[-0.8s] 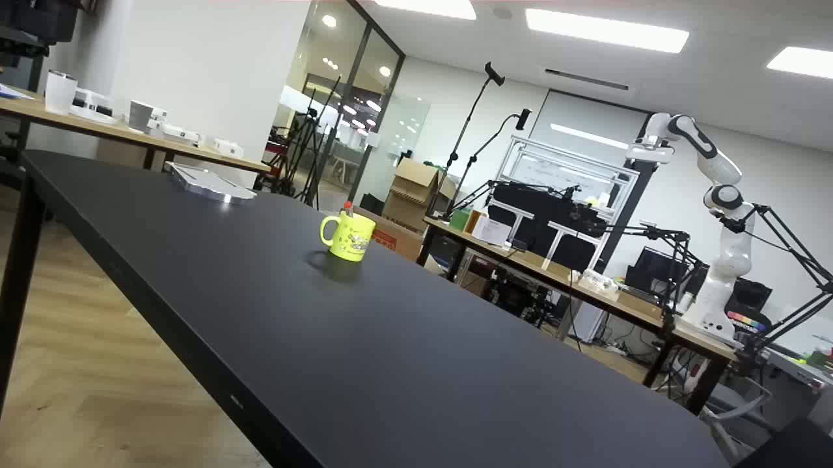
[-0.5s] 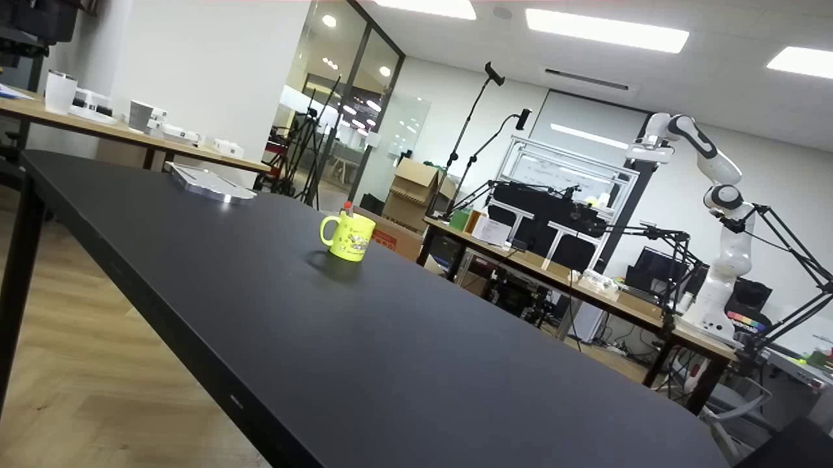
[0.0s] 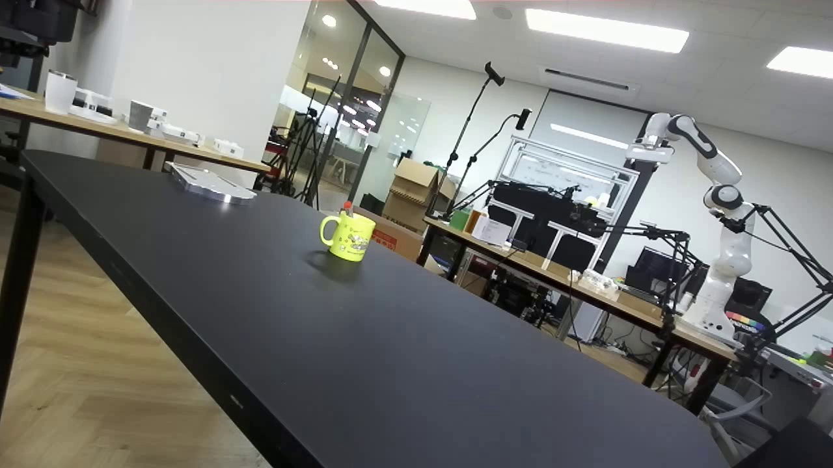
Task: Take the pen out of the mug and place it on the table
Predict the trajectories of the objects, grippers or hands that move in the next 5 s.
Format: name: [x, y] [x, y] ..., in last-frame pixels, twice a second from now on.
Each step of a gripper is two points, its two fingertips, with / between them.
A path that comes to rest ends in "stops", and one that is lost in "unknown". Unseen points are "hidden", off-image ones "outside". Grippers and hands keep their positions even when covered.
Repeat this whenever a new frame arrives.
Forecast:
gripper: outside [466, 10]/[396, 21] [472, 111]/[424, 101] [412, 132]/[387, 120] [392, 127]/[373, 115] [394, 129]/[375, 117] [400, 168]/[384, 152] [375, 193]/[366, 173] [357, 202]/[355, 183] [353, 209]/[353, 190] [343, 213]/[343, 197]

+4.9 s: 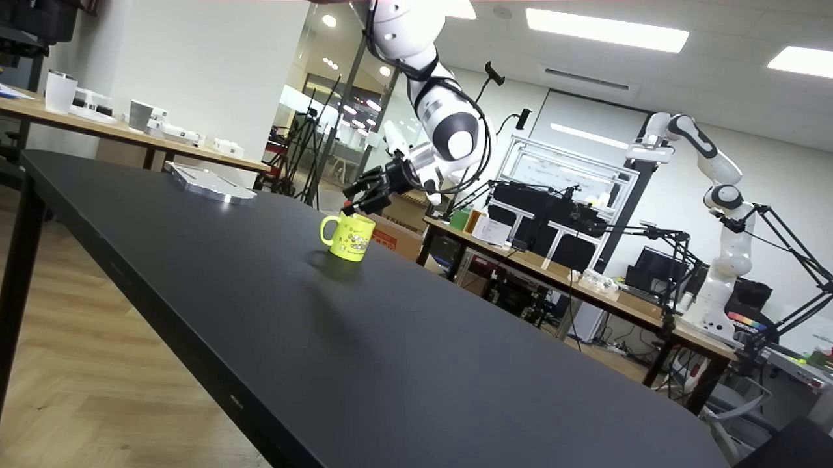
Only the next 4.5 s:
red and white marker pen: [342, 229] [343, 229] [343, 229] [342, 229] [344, 229] [347, 213] [379, 173] [437, 198] [459, 248] [462, 303]
gripper: [344, 213]/[345, 196] [339, 209]/[339, 202] [341, 213]/[341, 201] [350, 221]/[348, 205] [348, 218]/[347, 213] [353, 202]/[352, 198] [373, 154]/[371, 151] [424, 176]/[421, 173] [463, 245]/[460, 242] [439, 296]/[437, 292]

